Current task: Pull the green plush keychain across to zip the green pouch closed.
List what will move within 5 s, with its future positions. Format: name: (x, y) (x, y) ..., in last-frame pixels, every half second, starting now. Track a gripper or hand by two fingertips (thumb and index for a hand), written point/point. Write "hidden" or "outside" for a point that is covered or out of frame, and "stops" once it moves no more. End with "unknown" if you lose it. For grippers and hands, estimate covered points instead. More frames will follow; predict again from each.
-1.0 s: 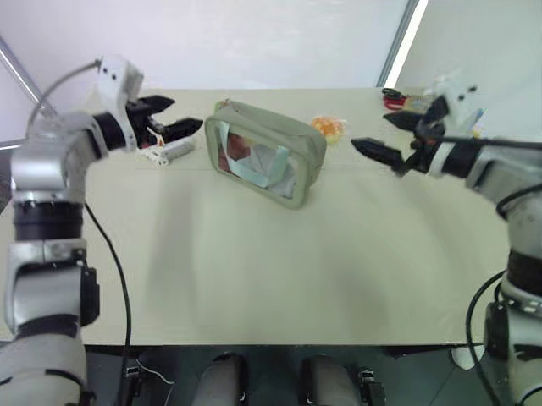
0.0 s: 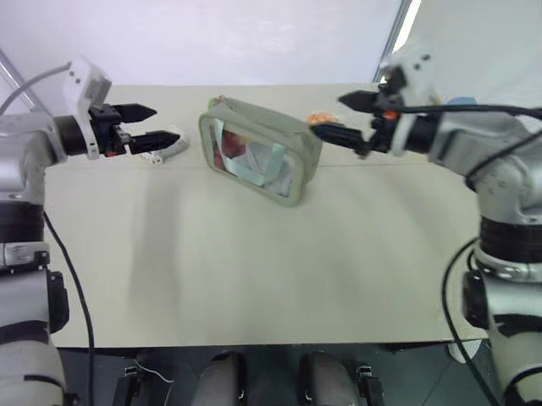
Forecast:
green pouch with clear window: (260, 151) (262, 150) (265, 159) (271, 175) (270, 175) (265, 177) (266, 178) (267, 179) stops
green plush ring keychain: (215, 107) (219, 105) (211, 126) (201, 156) (199, 156) (194, 154) (195, 150) (208, 145) (238, 137) (250, 133) (252, 133)
left gripper: (158, 112)/(180, 136) (173, 115)/(196, 143) (177, 119)/(200, 146) (174, 119)/(197, 146) (163, 121)/(186, 147) (160, 130)/(183, 154) (187, 147)/(200, 160) (211, 147)/(213, 151) (238, 135)/(241, 139) (207, 112)/(219, 133) (206, 150)/(217, 174)
right gripper: (337, 99)/(309, 128) (279, 124)/(262, 143) (287, 138)/(280, 153) (305, 152)/(299, 174) (307, 158)/(301, 172) (303, 164)/(297, 174) (304, 169)/(298, 179) (305, 167)/(300, 177) (306, 165)/(301, 175) stops
human hand: outside outside outside outside outside outside (522, 171)/(513, 174) (510, 165)/(500, 167) (527, 174)/(517, 177) (539, 182)/(534, 185) (528, 175)/(521, 179)

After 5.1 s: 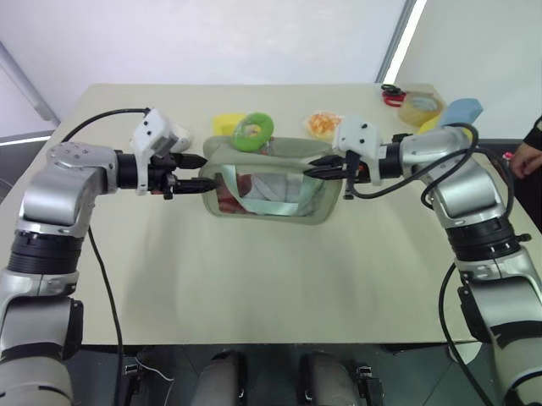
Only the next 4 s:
green plush ring keychain: (252, 133) (259, 140) (263, 143) (280, 126) (308, 99) (381, 137) hidden hidden (340, 198)
left gripper: (207, 161)/(218, 184) (213, 171)/(216, 175) (214, 172)/(217, 175) (215, 171)/(218, 174) (216, 169)/(219, 173) (218, 169)/(221, 173) (218, 173)/(221, 177) (198, 159)/(209, 176) (183, 148)/(200, 175)
right gripper: (308, 163)/(303, 173) (308, 133)/(301, 158) (289, 118)/(279, 148) (291, 111)/(284, 130) (317, 93)/(316, 98) (389, 133)/(388, 138) (335, 206)/(333, 211) (353, 183)/(341, 200) (368, 165)/(347, 192)
human hand: (525, 173)/(517, 178) outside (510, 173)/(503, 178) (521, 173)/(514, 178) (539, 173)/(533, 178) outside (503, 173)/(495, 169) (499, 163)/(492, 165) (497, 156)/(490, 162)

